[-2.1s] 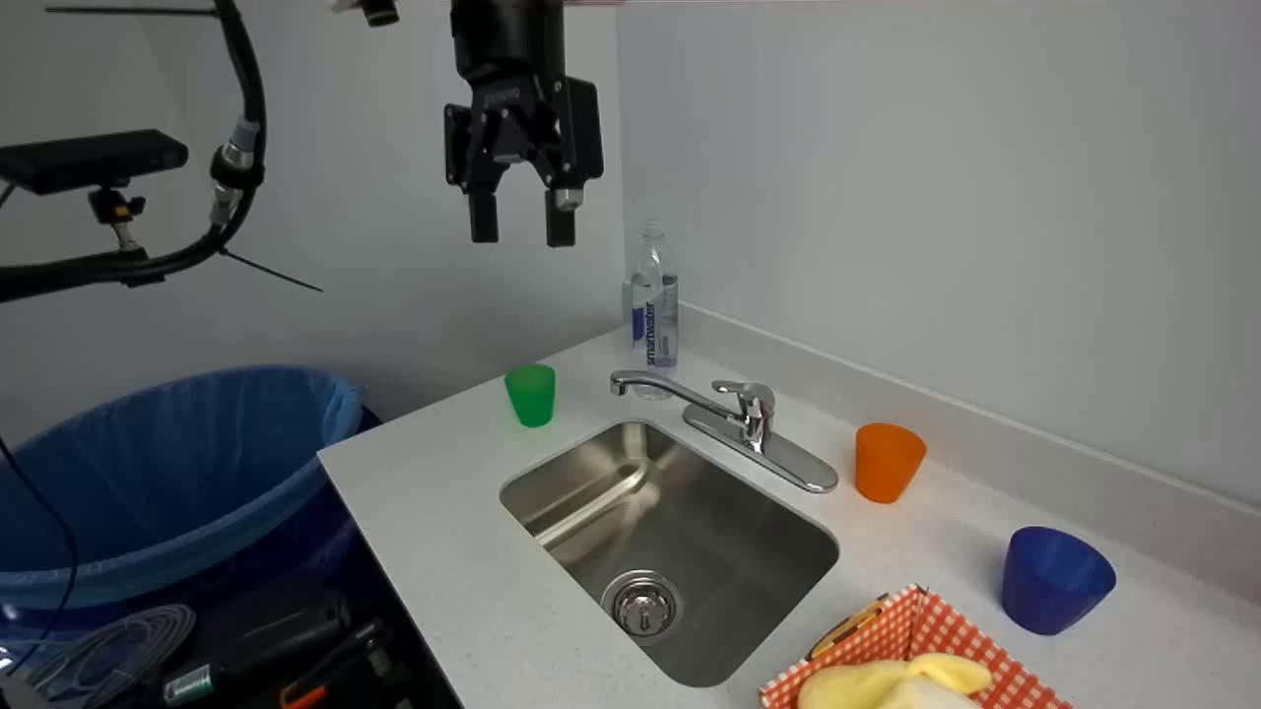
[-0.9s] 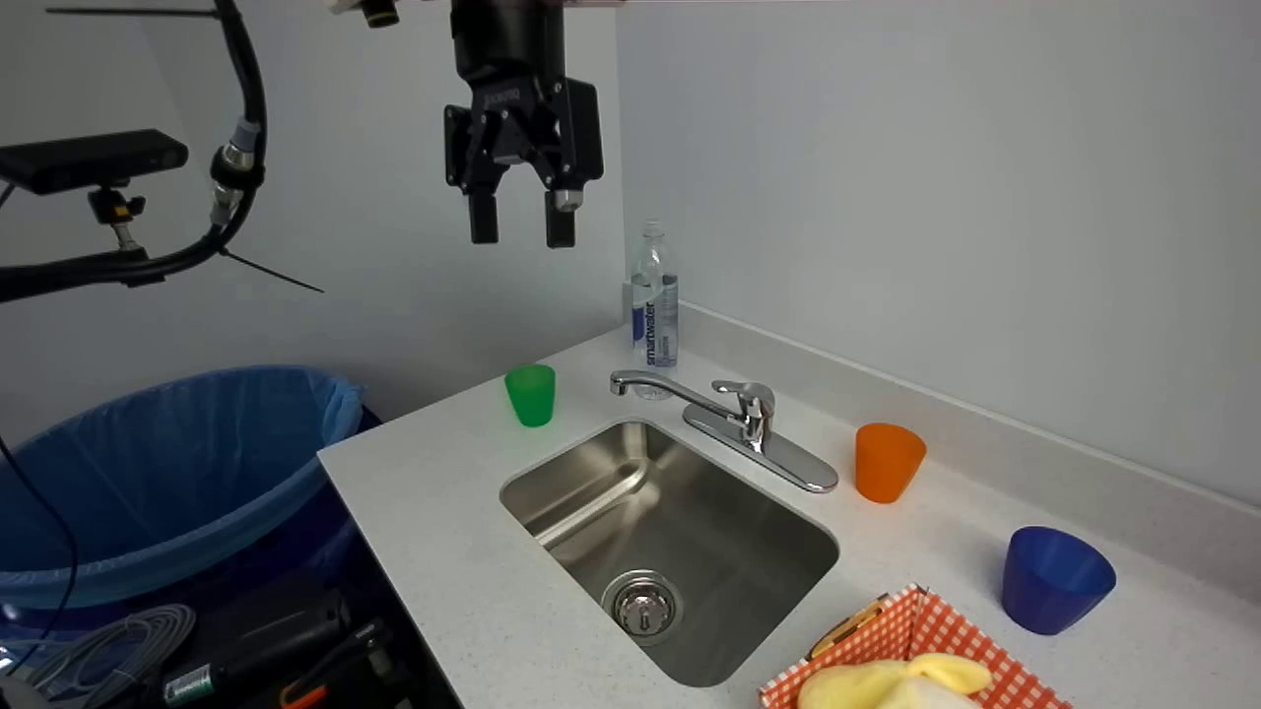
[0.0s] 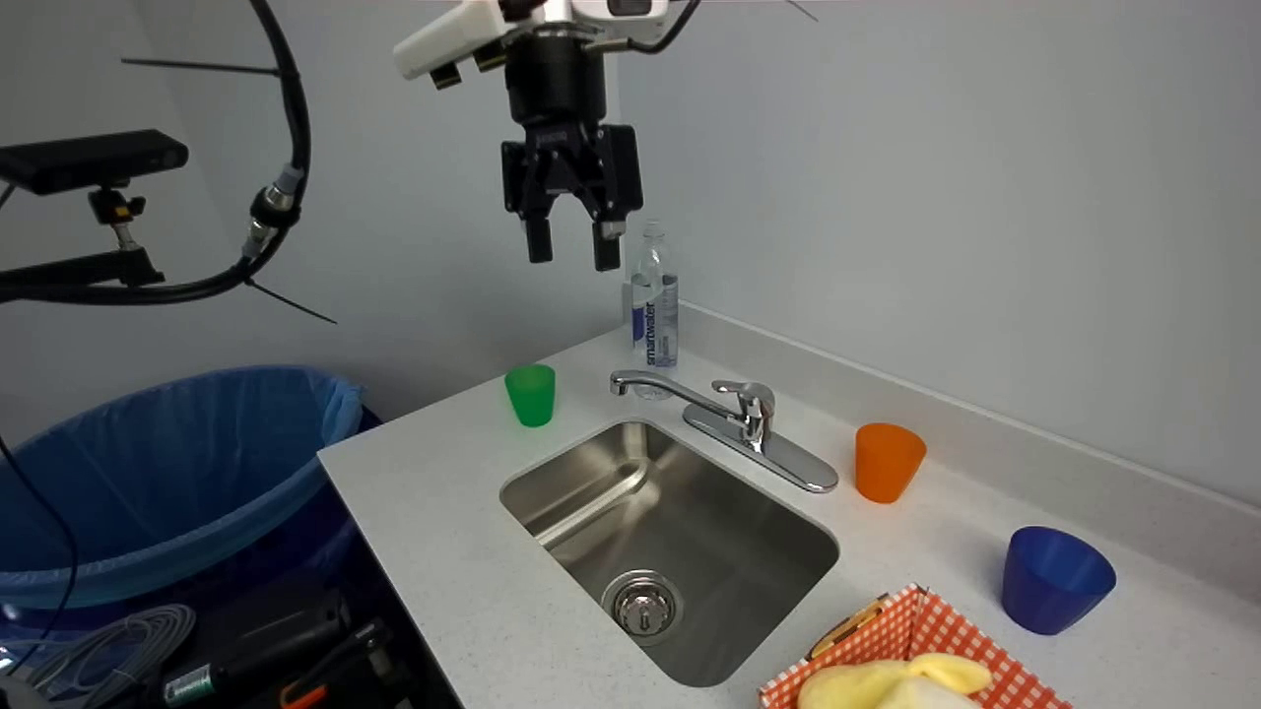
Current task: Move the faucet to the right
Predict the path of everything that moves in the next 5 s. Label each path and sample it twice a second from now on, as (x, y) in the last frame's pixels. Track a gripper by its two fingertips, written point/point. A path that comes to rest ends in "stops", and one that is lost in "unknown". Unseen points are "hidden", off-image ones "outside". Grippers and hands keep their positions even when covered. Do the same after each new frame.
gripper: (611, 270)/(549, 264) (645, 307)/(596, 296) (650, 322)/(615, 312) (641, 329)/(613, 318) (641, 351)/(616, 340) (637, 363)/(613, 352) (628, 368)/(607, 357) (629, 371)/(611, 362) (624, 379)/(619, 376) stops

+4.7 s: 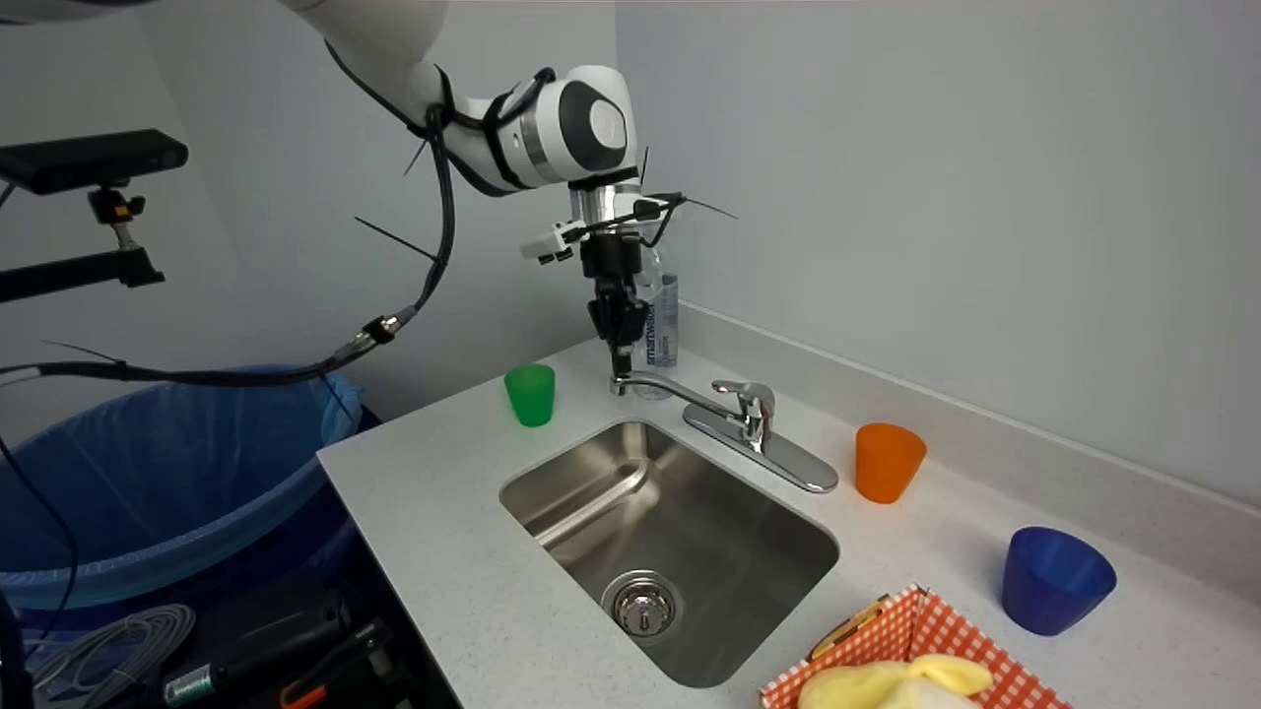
chrome faucet spout: (680, 396) (682, 398) (696, 408) (709, 418) (709, 418) (709, 418) (709, 418) (709, 418) (715, 421) (725, 427) (725, 427)
gripper: (626, 373)/(625, 373) (625, 375)/(625, 375) (640, 397)/(639, 397) (669, 413)/(669, 413) (695, 431)/(694, 430) (689, 376)/(689, 376) (646, 388)/(646, 387) (645, 418)/(644, 418) (660, 439)/(660, 439) (699, 469)/(699, 468) (734, 485)/(734, 485)

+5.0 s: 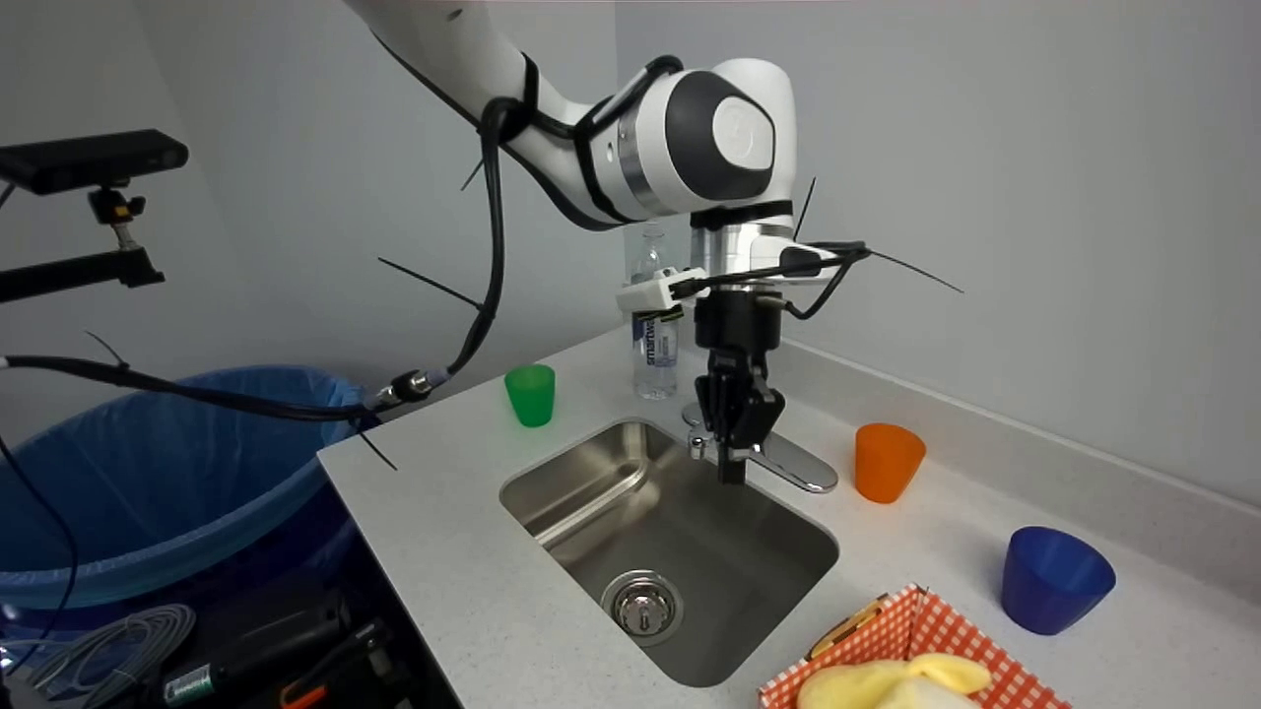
gripper: (734, 485)/(734, 485) (698, 386)/(697, 386) (670, 415)/(669, 415) (679, 449)/(679, 449) (691, 464)/(691, 464) (716, 476)/(716, 476) (750, 476)/(749, 476) (718, 397)/(717, 396) (680, 405)/(680, 404) (675, 446)/(675, 446) (696, 457)/(696, 457)

